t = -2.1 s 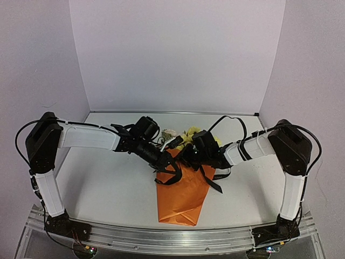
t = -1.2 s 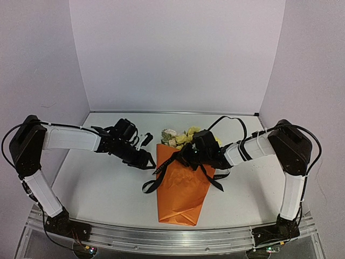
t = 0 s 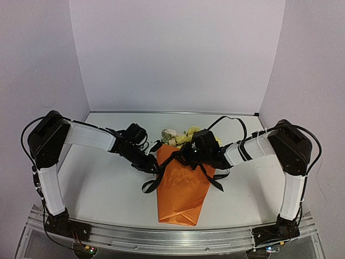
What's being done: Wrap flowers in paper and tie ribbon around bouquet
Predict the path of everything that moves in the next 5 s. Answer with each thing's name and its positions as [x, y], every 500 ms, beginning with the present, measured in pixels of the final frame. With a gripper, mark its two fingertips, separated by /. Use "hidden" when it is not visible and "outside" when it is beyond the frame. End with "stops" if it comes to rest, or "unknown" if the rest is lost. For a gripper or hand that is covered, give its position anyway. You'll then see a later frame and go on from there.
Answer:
black printed ribbon: [182, 169] [183, 167] [181, 163] [181, 162] [180, 162] [180, 164] [175, 174] [177, 177] stops
robot's left gripper: [156, 172]/[160, 173] [156, 166]/[156, 166] [152, 158]/[152, 158] [151, 154]/[151, 154] [150, 151]/[151, 151] [141, 147]/[141, 148] [99, 159]/[100, 159] [82, 168]/[82, 167] [83, 172]/[88, 169] [101, 153]/[115, 151] [140, 164]/[146, 176]
robot's right gripper: [174, 156]/[174, 156] [172, 156]/[178, 162] [186, 167]/[200, 174] [207, 185]/[219, 180] [202, 180]/[209, 176] [219, 176]/[219, 176] [246, 179]/[246, 179] [260, 182]/[261, 182] [255, 184]/[262, 183] [240, 184]/[254, 178] [220, 193]/[229, 182]

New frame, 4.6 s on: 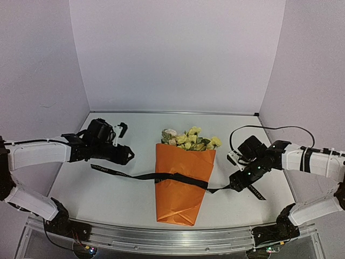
bouquet in orange paper: [183, 174] [183, 174] [183, 174] [183, 174] [183, 174] [183, 174] [183, 174] [183, 174] [182, 174] [179, 171] [175, 168]
robot's left gripper: [121, 152]/[133, 156] [144, 169]/[148, 181] [150, 171]/[152, 184] [153, 174]/[154, 180] [153, 174]/[154, 179] [153, 175]/[154, 179] [153, 175]/[154, 179] [152, 174]/[152, 176] [146, 167]/[146, 167] [103, 162]/[103, 162] [97, 168]/[97, 168]
robot's right gripper: [231, 187]/[244, 179] [218, 193]/[227, 181] [217, 196]/[225, 183] [214, 201]/[220, 187] [211, 197]/[214, 181] [209, 199]/[213, 182] [206, 190]/[209, 179] [213, 186]/[213, 186] [222, 174]/[222, 173] [247, 178]/[247, 178] [248, 178]/[248, 178]

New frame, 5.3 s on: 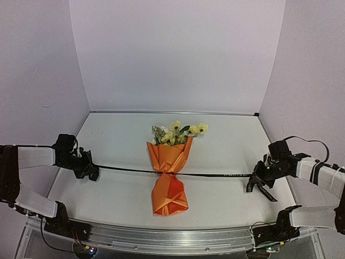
bouquet in orange paper: [172, 166] [176, 167] [180, 169] stops
black printed ribbon: [181, 175] [181, 175] [179, 176] [178, 176] [178, 176] [178, 176] [178, 176] [189, 179] [191, 180] stops
robot's left gripper: [96, 168]/[96, 168] [97, 160]/[97, 160] [108, 156]/[108, 156] [105, 150]/[116, 149] [130, 157]/[135, 166] [128, 159]/[129, 168] [130, 160]/[130, 160] [158, 163]/[158, 163] [161, 160]/[161, 160] [156, 157]/[156, 157] [153, 157]/[153, 157]
robot's right gripper: [252, 179]/[252, 179] [256, 177]/[256, 177] [261, 190]/[263, 191] [254, 180]/[269, 183] [242, 171]/[256, 171] [241, 171]/[254, 171] [240, 171]/[253, 171] [236, 174]/[249, 174] [206, 174]/[218, 171] [162, 177]/[172, 164] [156, 167]/[163, 158]

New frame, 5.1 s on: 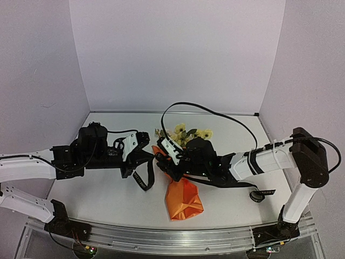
black printed ribbon: [194, 180] [195, 182] [193, 184] [191, 185] [190, 185] [189, 186] [189, 186] [189, 185] [186, 180] [181, 177] [178, 177]
robot's left gripper: [153, 157]/[153, 157] [156, 166]/[156, 167] [169, 172]/[169, 172] [177, 178]/[177, 179] [182, 183]/[182, 185] [186, 173]/[184, 186] [186, 169]/[185, 184] [183, 166]/[183, 181] [178, 138]/[181, 152] [183, 140]/[184, 155] [177, 141]/[179, 157]
robot's right gripper: [158, 164]/[162, 159] [177, 170]/[177, 170] [189, 183]/[191, 181] [199, 186]/[206, 179] [230, 174]/[246, 170] [259, 185]/[275, 185] [260, 196]/[274, 198] [262, 194]/[262, 194] [227, 146]/[227, 146] [201, 128]/[201, 128] [189, 129]/[189, 129]

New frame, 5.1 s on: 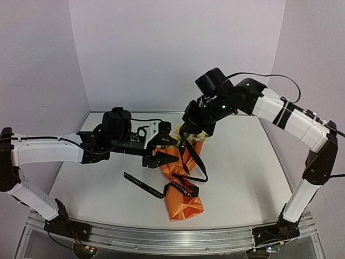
black printed ribbon: [177, 177] [175, 177] [175, 176] [175, 178] [172, 179] [169, 179] [168, 180] [168, 179] [170, 179] [178, 181] [179, 179]
robot's left gripper: [177, 143]/[178, 159] [175, 141]/[178, 155] [176, 141]/[180, 154] [177, 144]/[178, 145] [165, 145]/[165, 145] [154, 151]/[154, 151] [153, 159]/[153, 160] [155, 171]/[155, 171] [178, 177]/[178, 177] [213, 174]/[213, 175] [219, 172]/[220, 174]
robot's right gripper: [181, 130]/[181, 130] [172, 137]/[172, 137] [168, 133]/[168, 134] [169, 136]/[169, 136] [184, 161]/[195, 162] [191, 188]/[200, 187] [191, 191]/[197, 192] [194, 172]/[194, 172] [185, 160]/[185, 160] stops

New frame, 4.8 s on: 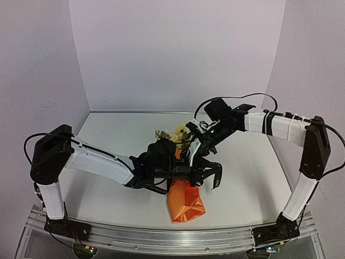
robot's left gripper: [219, 168]/[219, 169] [219, 183]/[223, 194] [210, 175]/[214, 189] [214, 186]/[218, 201] [199, 183]/[203, 197] [176, 155]/[182, 166] [181, 160]/[185, 171] [186, 163]/[189, 171] [186, 166]/[188, 173] [188, 166]/[188, 167] [181, 159]/[181, 159]
robot's right gripper: [185, 157]/[185, 157] [189, 165]/[189, 166] [193, 173]/[193, 173] [194, 172]/[194, 172] [193, 174]/[193, 174] [193, 170]/[193, 170] [190, 172]/[191, 172] [190, 173]/[190, 172] [191, 172]/[191, 172] [189, 173]/[195, 170] [192, 185]/[200, 173]

